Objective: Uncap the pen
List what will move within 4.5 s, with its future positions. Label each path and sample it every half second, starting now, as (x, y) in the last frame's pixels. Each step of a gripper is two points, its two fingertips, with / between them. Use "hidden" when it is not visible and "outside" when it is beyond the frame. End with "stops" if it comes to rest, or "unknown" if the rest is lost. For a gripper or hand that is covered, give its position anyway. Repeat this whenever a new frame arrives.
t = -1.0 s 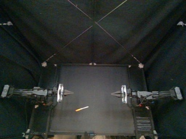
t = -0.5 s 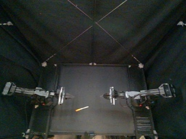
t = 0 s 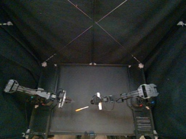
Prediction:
white pen with orange cap: (82, 109) (82, 109) (82, 109) (82, 108) (84, 104) (84, 100) (84, 98) (84, 97) stops
robot's left gripper: (73, 102)/(72, 103) (73, 100)/(71, 106) (73, 99)/(71, 105) (73, 99)/(72, 105) (74, 96)/(73, 102) (75, 93)/(74, 99) (78, 93)/(77, 100) (78, 93)/(78, 99) (78, 93)/(78, 99) (78, 93)/(78, 97)
robot's right gripper: (92, 106)/(92, 105) (88, 111)/(87, 104) (88, 113)/(88, 107) (89, 111)/(89, 108) (91, 109)/(91, 106) (92, 103)/(92, 99) (92, 101)/(92, 98) (92, 101)/(92, 98) stops

